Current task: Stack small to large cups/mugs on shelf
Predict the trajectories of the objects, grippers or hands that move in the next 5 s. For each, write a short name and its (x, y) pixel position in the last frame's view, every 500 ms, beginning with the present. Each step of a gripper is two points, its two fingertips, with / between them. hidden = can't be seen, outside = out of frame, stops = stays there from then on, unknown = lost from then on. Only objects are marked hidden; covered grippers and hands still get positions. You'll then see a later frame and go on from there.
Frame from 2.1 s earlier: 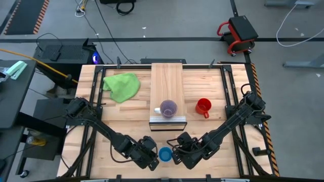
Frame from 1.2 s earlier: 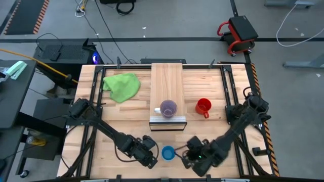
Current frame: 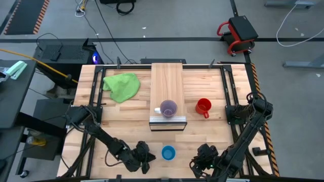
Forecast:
robot's left gripper: (155, 157)/(156, 158) (162, 154)/(162, 155) (163, 154)/(163, 155) (164, 153)/(164, 154) (165, 153)/(165, 153) (165, 152)/(165, 153) (165, 152)/(165, 153) (165, 152)/(165, 153) (165, 152)/(165, 153) (165, 152)/(165, 153) (166, 150)/(166, 151)
robot's right gripper: (192, 161)/(194, 159) (188, 159)/(190, 156) (185, 156)/(187, 154) (183, 154)/(185, 152) (180, 154)/(182, 152) (180, 152)/(182, 151) (180, 153)/(183, 151) (183, 166)/(185, 163) (182, 144)/(184, 142) (181, 149)/(183, 148) (182, 149)/(185, 146)

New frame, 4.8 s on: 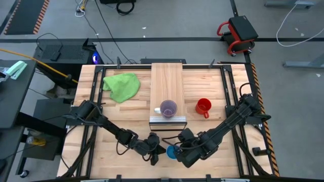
blue plastic cup: (173, 152) (174, 151) (174, 151) (174, 151) (174, 151) (179, 151) (192, 150) (197, 123) (195, 77) (178, 79) (170, 83)
robot's right gripper: (182, 148)/(185, 146) (179, 150)/(183, 148) (179, 150)/(183, 148) (179, 151)/(182, 148) (179, 149)/(181, 148) (186, 149)/(186, 149) (199, 148)/(199, 148) (205, 118)/(205, 118) (203, 75)/(203, 75) (181, 71)/(181, 71) (175, 81)/(175, 81)

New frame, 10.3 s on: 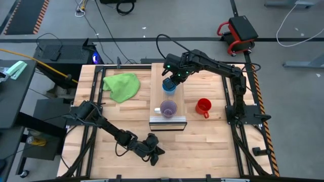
robot's right gripper: (173, 84)/(175, 83) (173, 85)/(176, 83) (174, 88)/(177, 86) (174, 89)/(177, 86) (177, 87)/(180, 84) (198, 82)/(201, 81) (209, 97)/(212, 96) (215, 101)/(217, 100) (214, 105)/(216, 104) (211, 114)/(212, 113) (208, 117)/(208, 117)

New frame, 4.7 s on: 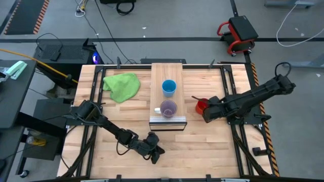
robot's right gripper: (212, 115)/(213, 114) (205, 118)/(205, 118) (195, 116)/(195, 116) (194, 111)/(194, 111) (191, 110)/(191, 110) (206, 98)/(206, 98) (217, 88)/(218, 88) (212, 104)/(214, 103) (210, 103)/(213, 101) stops

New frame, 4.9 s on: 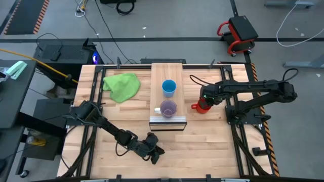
red mug: (202, 106) (202, 106) (203, 103) (205, 86) (190, 69) (173, 65) (168, 67) (168, 68) (168, 70) stops
robot's right gripper: (208, 104)/(211, 103) (209, 103)/(210, 103) (209, 102)/(210, 102) (215, 83)/(215, 83) (199, 65)/(199, 65) (182, 62)/(182, 62) (176, 64)/(176, 64) (176, 65)/(176, 65) (176, 67)/(176, 67) (175, 69)/(175, 69) (175, 70)/(175, 70)

